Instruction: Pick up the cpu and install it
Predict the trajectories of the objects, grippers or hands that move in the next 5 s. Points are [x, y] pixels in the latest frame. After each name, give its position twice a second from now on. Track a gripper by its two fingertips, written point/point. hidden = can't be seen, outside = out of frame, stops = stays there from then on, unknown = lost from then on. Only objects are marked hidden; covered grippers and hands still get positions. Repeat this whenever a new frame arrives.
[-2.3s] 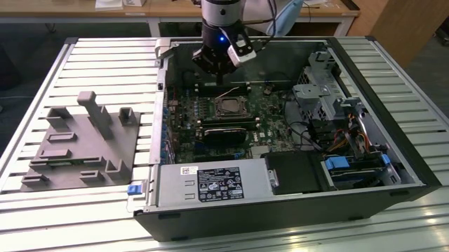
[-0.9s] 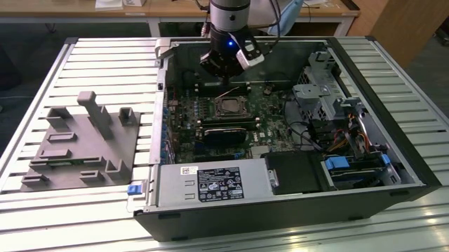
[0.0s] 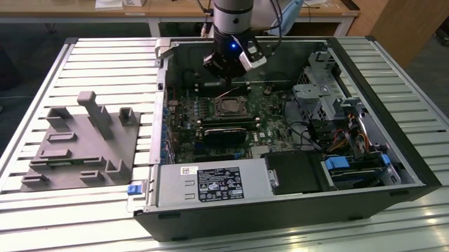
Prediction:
gripper: [228, 97]/[228, 97] [229, 97]/[229, 97] [230, 98]/[230, 98] [232, 98]/[232, 98] [234, 99]/[233, 99] [234, 101]/[234, 101] [234, 102]/[234, 102] stops

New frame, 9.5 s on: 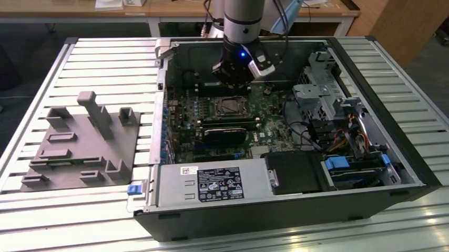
gripper: [236, 102]/[236, 102] [236, 103]/[236, 103] [236, 100]/[236, 100] [237, 96]/[236, 96] [237, 95]/[237, 95] [237, 97]/[237, 97] [238, 101]/[238, 101] [239, 104]/[239, 104] [240, 106]/[239, 106] [241, 110]/[240, 110] [240, 113]/[240, 113]

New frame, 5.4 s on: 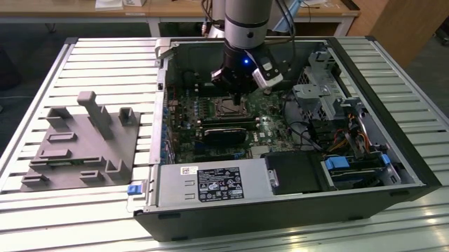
gripper: [238, 114]/[238, 114] [238, 118]/[238, 118] [235, 120]/[235, 120] [232, 121]/[232, 121] [231, 123]/[230, 123] [230, 125]/[230, 125] [229, 126]/[228, 126] [226, 125]/[226, 125] [226, 128]/[225, 128] stops

